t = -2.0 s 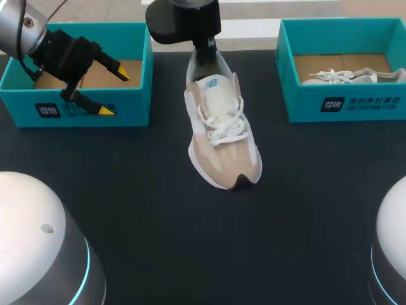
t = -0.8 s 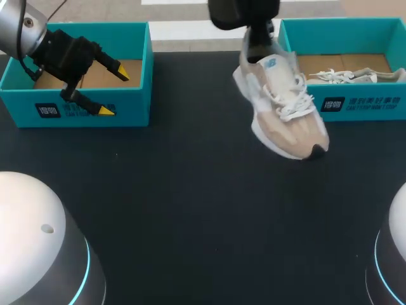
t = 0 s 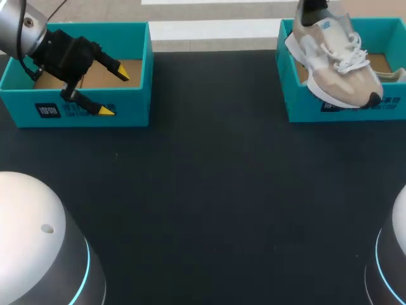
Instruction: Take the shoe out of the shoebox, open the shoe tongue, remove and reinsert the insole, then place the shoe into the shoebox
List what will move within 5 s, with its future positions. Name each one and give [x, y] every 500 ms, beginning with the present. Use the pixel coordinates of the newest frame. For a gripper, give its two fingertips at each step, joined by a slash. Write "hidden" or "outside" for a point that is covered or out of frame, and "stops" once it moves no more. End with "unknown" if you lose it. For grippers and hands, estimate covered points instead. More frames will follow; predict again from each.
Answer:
beige and white sneaker: [334, 56] [333, 56] [359, 41] [389, 21] [400, 8] [401, 5] [398, 6] [394, 6] [386, 10] [376, 11] [365, 0]
robot's right gripper: [307, 16]/[306, 12] [309, 16]/[307, 12] outside outside outside outside outside outside outside outside outside

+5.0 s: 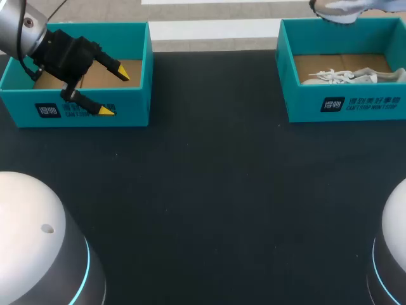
beige and white sneaker: [365, 0] [364, 0] [364, 0] [363, 0] [358, 2] [352, 9] [351, 23] [351, 32] [351, 38] [351, 44] [352, 44]
robot's right gripper: outside outside outside outside outside outside [405, 21]/outside [404, 25]/outside [404, 27]/outside [402, 40]/[405, 39] [401, 40]/[405, 39]

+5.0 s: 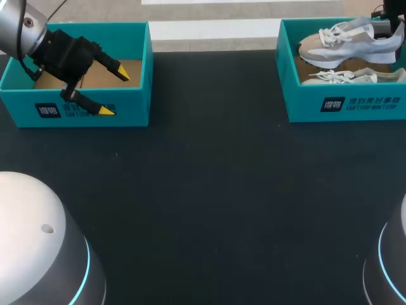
beige and white sneaker: [352, 44] [353, 41] [353, 42] [350, 43] [348, 44] [348, 48] [343, 51] [341, 53] stops
robot's right gripper: [401, 40]/[405, 39] [402, 38]/[405, 37] [401, 38]/[404, 38] [400, 38]/[404, 37] [396, 40]/[400, 39] [394, 44]/[397, 43] [388, 48]/[392, 47] [386, 50]/[389, 50] [384, 54]/[388, 54] [384, 59]/[387, 58] [383, 60]/[387, 59]

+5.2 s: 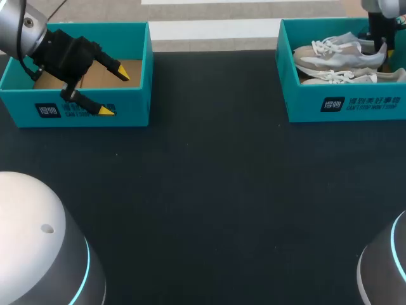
robot's left gripper: [126, 84]/[113, 115] [126, 84]/[113, 115] [126, 84]/[113, 115] [126, 84]/[113, 115] [126, 84]/[113, 115] [126, 84]/[113, 115] [126, 84]/[113, 115] [126, 84]/[113, 115] [117, 75]/[110, 104] [108, 75]/[116, 98] [97, 83]/[118, 97]
robot's right gripper: [383, 60]/[387, 59] [381, 60]/[387, 59] [378, 60]/[389, 58] [376, 58]/[390, 56] [371, 51]/[394, 48] [375, 35]/[401, 32] [372, 32]/[404, 29] [375, 34]/outside [369, 39]/[402, 33] [364, 46]/[398, 40] [359, 53]/[393, 46]

